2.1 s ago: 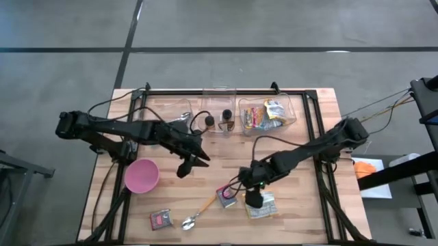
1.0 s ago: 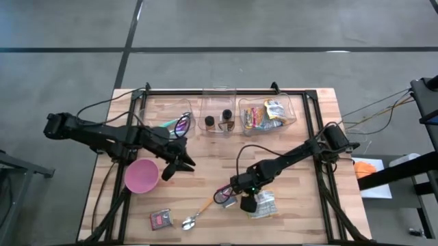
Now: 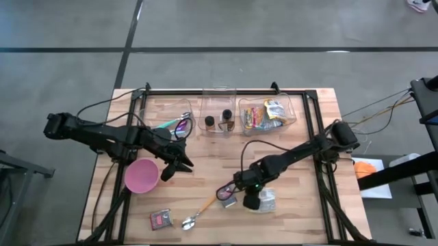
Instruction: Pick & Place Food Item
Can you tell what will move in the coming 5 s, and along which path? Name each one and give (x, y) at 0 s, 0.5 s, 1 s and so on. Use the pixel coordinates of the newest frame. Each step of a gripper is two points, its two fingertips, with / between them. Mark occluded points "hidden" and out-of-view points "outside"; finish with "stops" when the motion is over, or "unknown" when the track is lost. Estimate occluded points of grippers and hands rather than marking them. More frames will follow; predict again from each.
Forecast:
silver and yellow snack packet: (261, 200) (259, 170) (260, 135) (260, 118) (260, 116) (259, 119) stops
robot's right gripper: (248, 195)/(248, 195) (252, 166)/(252, 166) (258, 131)/(258, 131) (261, 107)/(261, 107) (258, 102)/(258, 102) (254, 109)/(254, 109) (256, 108)/(256, 108) (257, 108)/(257, 108) (254, 109)/(260, 108) (252, 110)/(261, 107) (249, 104)/(258, 102)

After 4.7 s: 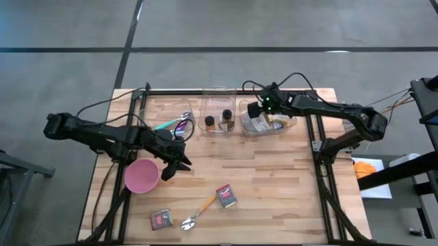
spice tin with pink lid: (227, 196) (227, 196) (227, 196) (227, 196) (227, 196) (227, 196) (226, 195) (224, 192) (221, 187) stops
robot's right gripper: (251, 108)/(261, 105) (248, 109)/(257, 105) (247, 116)/(252, 114) (243, 152)/(245, 148) (238, 188)/(238, 182) (229, 208)/(229, 202) (236, 214)/(235, 208) (235, 205)/(235, 199) (229, 190)/(230, 184) (232, 183)/(234, 178) (233, 185)/(235, 177)

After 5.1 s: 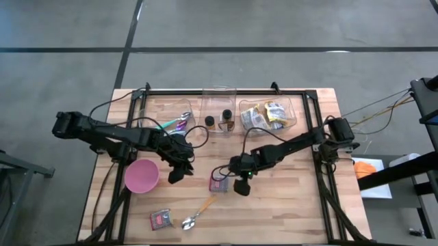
spice tin with pink lid: (219, 184) (218, 185) (218, 185) (218, 185) (218, 185) (219, 185) (219, 186) (219, 186) (219, 185) (220, 180) (220, 174)
robot's left gripper: (193, 170)/(192, 175) (193, 170)/(192, 175) (193, 170)/(192, 175) (192, 170)/(192, 175) (192, 170)/(191, 175) (192, 170)/(192, 175) (192, 170)/(192, 175) (192, 170)/(192, 175) (192, 170)/(192, 175) (196, 168)/(194, 173) (206, 162)/(203, 169)
robot's right gripper: (234, 187)/(236, 177) (232, 189)/(234, 174) (226, 185)/(225, 167) (222, 196)/(221, 178) (221, 193)/(221, 176) (226, 192)/(227, 175) (224, 193)/(224, 175) (224, 191)/(223, 174) (224, 189)/(224, 176) (224, 186)/(225, 172) (227, 183)/(231, 171)

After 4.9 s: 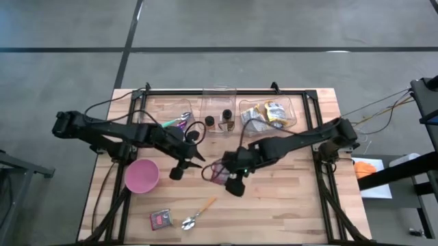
spice tin with pink lid: (220, 174) (220, 172) (217, 177) (218, 176) (216, 174) (211, 174) (209, 176) (209, 171) (211, 149) (211, 129) (211, 110)
robot's left gripper: (205, 162)/(202, 168) (208, 163)/(202, 174) (215, 155)/(206, 174) (214, 159)/(205, 178) (214, 157)/(205, 177) (214, 163)/(203, 182) (212, 168)/(205, 180) (212, 167)/(205, 179) (212, 149)/(208, 162) (213, 112)/(214, 122) (214, 95)/(219, 102)
robot's right gripper: (227, 185)/(231, 172) (225, 183)/(230, 172) (221, 185)/(225, 175) (221, 185)/(224, 175) (222, 182)/(224, 172) (216, 184)/(217, 174) (214, 184)/(215, 174) (214, 184)/(216, 170) (223, 174)/(226, 162) (242, 150)/(247, 140) (260, 145)/(263, 136)

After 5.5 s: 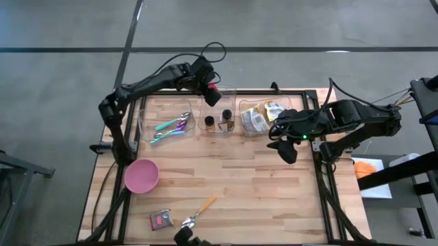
spice tin with pink lid: (211, 91) (213, 97) (212, 103) (212, 108) (209, 112) stops
robot's left gripper: (208, 89)/(214, 95) (208, 96)/(213, 101) (208, 101)/(213, 107) (208, 105)/(213, 111) (208, 110)/(211, 117) (207, 110)/(211, 118) (208, 108)/(212, 118) (205, 103)/(211, 113) (198, 107)/(203, 117) (187, 143)/(189, 155) (185, 172)/(186, 185)
robot's right gripper: (268, 146)/(271, 137) (268, 145)/(271, 135) (267, 146)/(270, 136) (267, 147)/(270, 138) (268, 145)/(271, 136) (268, 145)/(271, 136) (268, 145)/(271, 136) (268, 145)/(271, 136) (261, 144)/(264, 134) (252, 161)/(251, 150) (248, 162)/(247, 151)

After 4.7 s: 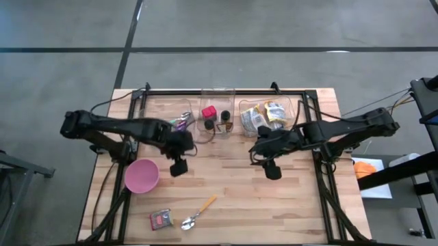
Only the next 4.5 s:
spoon with orange handle: (198, 213) (198, 213) (198, 213) (198, 213) (198, 213) (198, 213) (194, 206) (192, 200) (192, 194) (192, 193)
robot's left gripper: (184, 155)/(187, 167) (184, 183)/(185, 197) (196, 202)/(202, 213) (193, 199)/(201, 209) (197, 204)/(203, 216) (196, 205)/(200, 212) (196, 203)/(197, 205) (196, 200)/(197, 201) (198, 199)/(198, 199) (194, 191)/(195, 200)
robot's right gripper: (251, 165)/(249, 153) (247, 160)/(248, 150) (263, 144)/(269, 135) (281, 133)/(286, 126) (284, 132)/(290, 125) (283, 138)/(288, 131) stops

